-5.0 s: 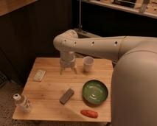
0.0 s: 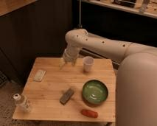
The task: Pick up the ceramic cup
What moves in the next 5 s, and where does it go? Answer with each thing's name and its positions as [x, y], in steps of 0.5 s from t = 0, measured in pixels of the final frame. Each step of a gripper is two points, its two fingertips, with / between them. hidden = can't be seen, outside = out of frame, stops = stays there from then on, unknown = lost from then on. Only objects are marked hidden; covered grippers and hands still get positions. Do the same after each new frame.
robot's right gripper: [60, 69]/[72, 66] [63, 69]/[75, 65] [63, 68]/[75, 65] [66, 69]/[77, 65] [67, 69]/[77, 64] [67, 68]/[77, 63] [67, 68]/[76, 64] [66, 69]/[75, 63] [68, 67]/[78, 62] [73, 62]/[83, 59] [79, 59]/[89, 56]

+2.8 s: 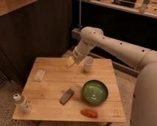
robot's right gripper: [66, 69]/[76, 64] [67, 68]/[76, 63] [67, 68]/[76, 63] [72, 64]/[81, 60] [76, 60]/[86, 57] [82, 58]/[93, 56] [84, 57]/[94, 56] [86, 56]/[96, 56] [88, 56]/[98, 57] [88, 58]/[98, 59] [87, 60]/[96, 61]

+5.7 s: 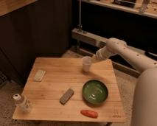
robot's right gripper: [91, 62]/[92, 62] [88, 62]/[94, 62] [86, 61]/[97, 61] [85, 57]/[97, 58] [85, 58]/[98, 59] [85, 59]/[98, 60] [86, 59]/[98, 62] [86, 59]/[97, 63] [88, 62]/[94, 64] [90, 64]/[93, 65] [92, 64]/[95, 64]

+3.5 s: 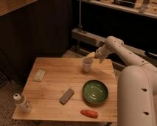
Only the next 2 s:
robot's right gripper: [86, 59]/[97, 63] [88, 62]/[94, 64] [90, 64]/[93, 65] [92, 64]/[95, 64] [93, 64]/[95, 64]

